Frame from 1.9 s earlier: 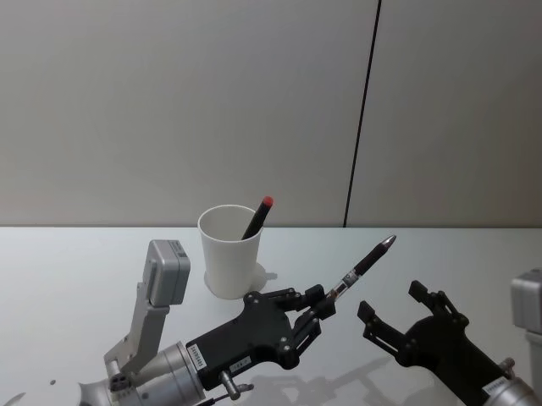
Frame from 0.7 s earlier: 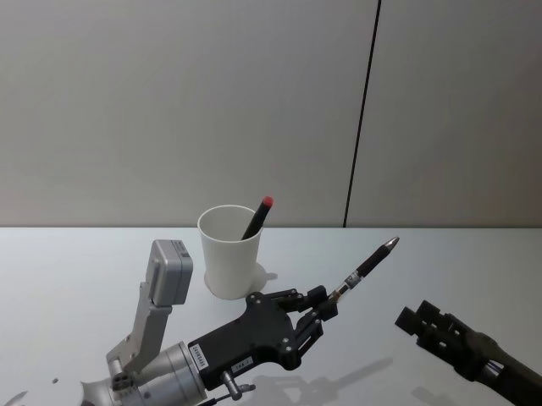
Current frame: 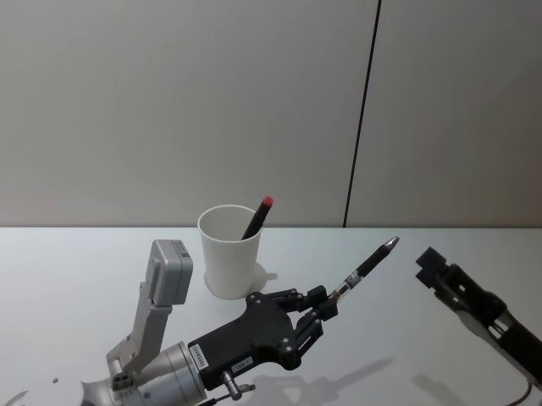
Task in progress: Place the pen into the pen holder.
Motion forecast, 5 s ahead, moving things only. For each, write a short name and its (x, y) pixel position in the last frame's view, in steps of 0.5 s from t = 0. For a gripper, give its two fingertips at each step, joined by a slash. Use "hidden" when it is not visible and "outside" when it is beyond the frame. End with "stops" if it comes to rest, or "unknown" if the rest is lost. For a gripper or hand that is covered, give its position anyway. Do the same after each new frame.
black pen with silver tip: (350, 283) (350, 283) (350, 283) (350, 283) (350, 283) (350, 283) (350, 285) (349, 287) (349, 288) (352, 286) (370, 268)
robot's left gripper: (325, 290)/(332, 299) (325, 290)/(332, 299) (325, 290)/(332, 299) (325, 290)/(332, 299) (325, 290)/(332, 299) (325, 290)/(332, 299) (325, 290)/(332, 299) (325, 289)/(334, 300) (318, 278)/(346, 309) (312, 273)/(351, 317) (312, 273)/(351, 317)
robot's right gripper: (426, 253)/(427, 267) (401, 238)/(402, 258) (380, 236)/(385, 258) (363, 234)/(371, 256) (355, 235)/(366, 257) (354, 239)/(361, 253) (359, 246)/(361, 250) (359, 246)/(361, 250) (359, 246)/(361, 250) (361, 246)/(363, 249) (381, 231)/(385, 234)

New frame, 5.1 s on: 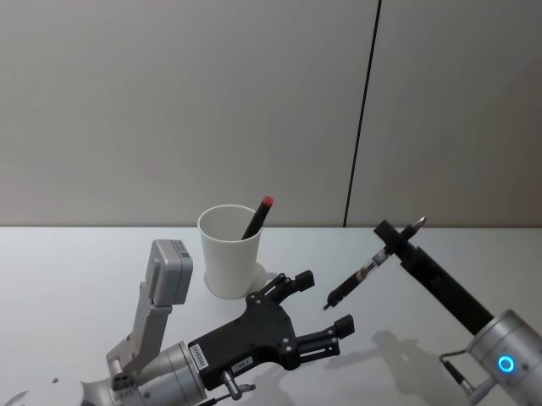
black pen with silver tip: (374, 263) (364, 213) (328, 192) (296, 177) (275, 188) (255, 199) (242, 222) (242, 239) stops
robot's right gripper: (385, 223)/(389, 225) (373, 174)/(377, 175) (329, 144)/(335, 144) (290, 137)/(297, 135) (260, 145)/(268, 142) (242, 154)/(249, 151) (228, 157)/(249, 151) (214, 163)/(258, 148) (227, 160)/(277, 145) (256, 142)/(307, 131) (298, 129)/(349, 123)

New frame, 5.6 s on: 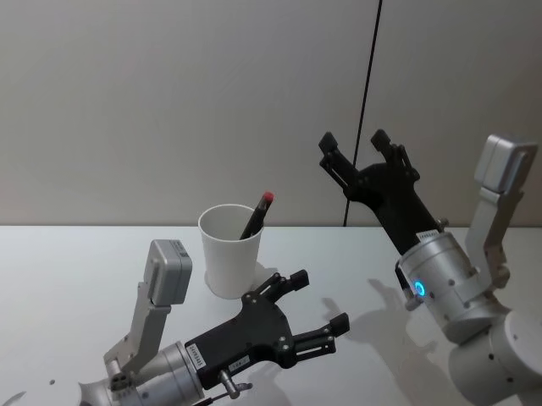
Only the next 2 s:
robot's left gripper: (307, 273)/(346, 316) (265, 267)/(309, 305) (218, 261)/(265, 294) (168, 252)/(221, 281) (125, 243)/(181, 270)
robot's right gripper: (329, 134)/(380, 130) (331, 189)/(384, 180) (336, 252)/(391, 237) (341, 278)/(396, 261) (341, 278)/(396, 261)

